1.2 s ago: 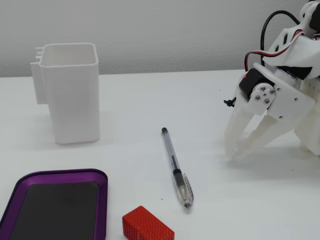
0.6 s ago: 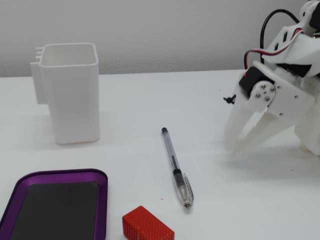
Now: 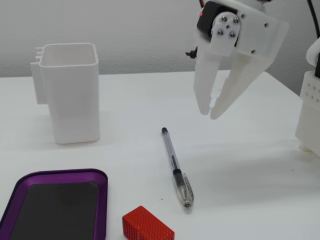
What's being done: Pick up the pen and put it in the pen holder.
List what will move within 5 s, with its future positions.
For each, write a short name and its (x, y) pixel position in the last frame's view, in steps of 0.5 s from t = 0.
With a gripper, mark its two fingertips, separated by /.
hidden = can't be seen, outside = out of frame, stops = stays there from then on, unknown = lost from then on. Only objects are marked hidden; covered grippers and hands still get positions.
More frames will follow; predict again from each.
clear pen with black grip: (175, 169) (175, 169) (175, 169) (178, 169) (172, 174) (172, 185) (168, 187) (162, 189) (163, 190) (173, 196) (187, 196)
white robot gripper: (205, 113)/(214, 118) (180, 144)/(206, 144) (159, 171)/(199, 168) (165, 176)/(194, 174) (174, 129)/(188, 131) outside outside (167, 175)/(197, 172) (159, 168)/(192, 166) (164, 200)/(194, 194) (177, 196)/(193, 193)

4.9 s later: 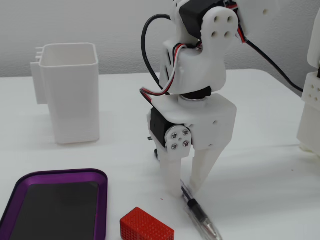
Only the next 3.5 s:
clear pen with black grip: (187, 196) hidden hidden hidden hidden (18, 7) (1, 88) hidden
white robot gripper: (177, 196)/(193, 193) outside outside outside outside (12, 7)/(9, 12) (2, 1)/(11, 14) outside

